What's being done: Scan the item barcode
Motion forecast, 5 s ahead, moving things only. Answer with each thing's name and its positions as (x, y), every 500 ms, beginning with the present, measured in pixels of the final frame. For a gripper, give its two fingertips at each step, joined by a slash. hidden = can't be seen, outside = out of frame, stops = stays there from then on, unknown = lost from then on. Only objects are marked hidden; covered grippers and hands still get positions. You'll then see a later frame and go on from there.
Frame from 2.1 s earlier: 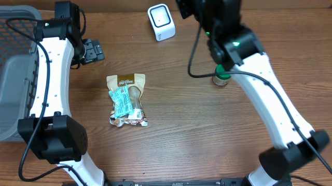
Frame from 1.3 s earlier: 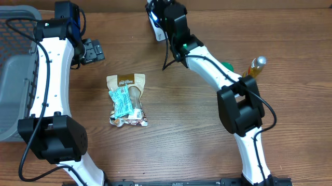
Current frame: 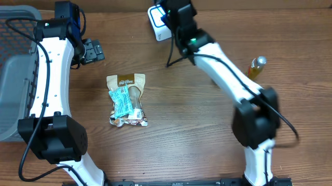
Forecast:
small teal tissue pack: hidden (199, 76) (210, 91) (216, 94) stops
robot's right gripper: (176, 3)/(176, 3) (201, 73)/(201, 73) (213, 90)/(213, 90) (217, 89)/(220, 88) (193, 85)/(200, 82) (137, 94)/(146, 89) (108, 111)/(124, 95) (111, 107)/(125, 95) (118, 107)/(126, 100) (121, 104)/(130, 98) (124, 109)/(132, 103)

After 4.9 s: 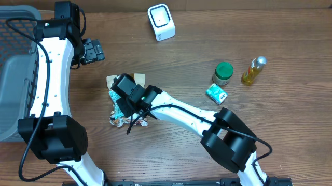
flat light teal packet: (121, 101) (118, 104) (130, 86) (164, 89) (169, 97) stops
robot's left gripper: (72, 68)/(98, 59) (72, 68)/(98, 59) (72, 68)/(98, 59) (72, 68)/(98, 59) (72, 68)/(98, 59) (72, 68)/(98, 59) (76, 63)/(101, 54) (136, 64)/(140, 62) (162, 77)/(162, 77) (161, 82)/(161, 82) (163, 84)/(164, 84)
robot's right gripper: (123, 107)/(132, 100) (127, 107)/(128, 106) (142, 88)/(142, 88) (169, 90)/(169, 89) (170, 96)/(177, 86) (171, 99)/(180, 95) (173, 99)/(175, 99) (177, 108)/(177, 108) (178, 108)/(178, 108) stops

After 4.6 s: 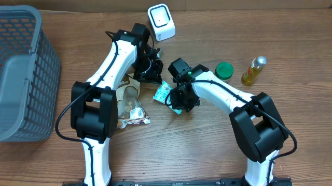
robot's left gripper: (161, 83)/(161, 83) (164, 85)/(164, 85) (163, 91)/(163, 91) (160, 71)/(160, 71) (155, 95)/(155, 95) (156, 98)/(156, 98) (158, 102)/(158, 102) (158, 103)/(158, 103) (150, 113)/(150, 113) (156, 79)/(157, 79) (160, 80)/(160, 80)
robot's right gripper: (179, 108)/(179, 108) (180, 110)/(180, 110) (181, 112)/(181, 112) (182, 96)/(182, 96) (179, 90)/(179, 90) (180, 95)/(180, 95) (180, 94)/(180, 94) (180, 97)/(180, 97) (182, 96)/(182, 96) (185, 94)/(186, 94) (182, 111)/(182, 111)

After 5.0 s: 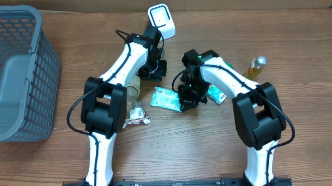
flat light teal packet: (168, 99) (168, 100) (168, 100) (168, 96) (168, 96) (168, 96) (170, 96) (173, 97) stops
robot's left gripper: (160, 80)/(160, 80) (157, 88)/(157, 88) (158, 86)/(158, 86) (156, 92)/(156, 92) (159, 95)/(162, 95) (162, 86)/(163, 86) (155, 89)/(157, 89) (161, 99)/(161, 99) (153, 93)/(153, 93) (151, 89)/(151, 89) (160, 88)/(160, 88)
robot's right gripper: (182, 111)/(182, 111) (171, 116)/(171, 116) (173, 117)/(175, 117) (182, 99)/(191, 101) (182, 95)/(197, 98) (173, 88)/(194, 90) (169, 78)/(190, 80) (169, 78)/(190, 80) (171, 77)/(191, 79) (171, 77)/(191, 79) (182, 92)/(192, 92)

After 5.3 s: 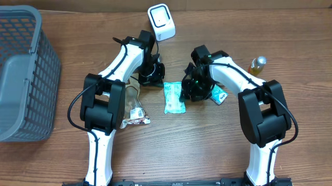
flat light teal packet: (174, 97) (174, 98) (171, 97) (169, 96) (169, 96) (169, 96) (169, 96) (168, 96) (168, 95) (168, 89) (171, 69)
robot's left gripper: (163, 86)/(163, 86) (163, 87)/(163, 87) (160, 88)/(160, 88) (160, 90)/(160, 90) (157, 97)/(158, 96) (158, 100)/(158, 100) (161, 104)/(161, 104) (160, 106)/(160, 106) (158, 106)/(158, 106) (158, 105)/(158, 105) (141, 50)/(142, 50)
robot's right gripper: (181, 101)/(191, 101) (174, 99)/(182, 100) (172, 95)/(181, 99) (176, 87)/(184, 90) (176, 85)/(184, 89) (175, 85)/(184, 89) (175, 85)/(184, 89) (176, 87)/(182, 90) (172, 89)/(176, 91) (173, 88)/(173, 89) (175, 65)/(176, 65)

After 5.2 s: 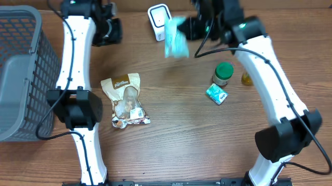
flat light teal packet: (176, 37) hidden hidden hidden hidden hidden hidden hidden (204, 102) (204, 105) (204, 106)
robot's left gripper: (118, 42)/(118, 42) (87, 47)/(111, 38) stops
robot's right gripper: (181, 24)/(182, 24) outside outside outside (161, 7)/(161, 7) (154, 14)/(154, 14) (154, 17)/(154, 17) (169, 28)/(169, 28) (199, 87)/(199, 87) (192, 89)/(205, 86) (175, 99)/(184, 97)

